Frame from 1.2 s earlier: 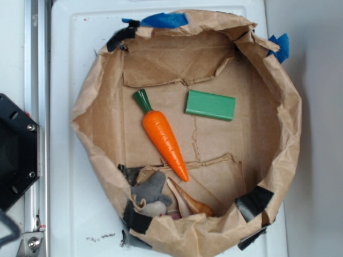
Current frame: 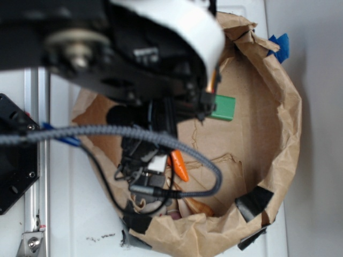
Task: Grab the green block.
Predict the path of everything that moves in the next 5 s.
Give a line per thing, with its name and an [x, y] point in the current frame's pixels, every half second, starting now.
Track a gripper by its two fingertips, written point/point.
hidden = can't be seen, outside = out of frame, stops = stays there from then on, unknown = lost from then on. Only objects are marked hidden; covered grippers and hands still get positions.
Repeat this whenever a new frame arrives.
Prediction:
green block: [211, 105] [211, 105] [211, 105] [211, 105] [211, 105] [211, 105] [211, 105] [211, 105] [211, 104] [213, 99] [198, 107]
robot's right gripper: [162, 79]/[155, 158] [188, 121]/[164, 178] [197, 115]/[173, 162] [209, 125]/[179, 165] [209, 124]/[180, 165] [213, 92]/[199, 139] [219, 81]/[207, 129] [221, 91]/[212, 136] [219, 96]/[211, 138] [221, 99]/[214, 133] [212, 101]/[205, 132]

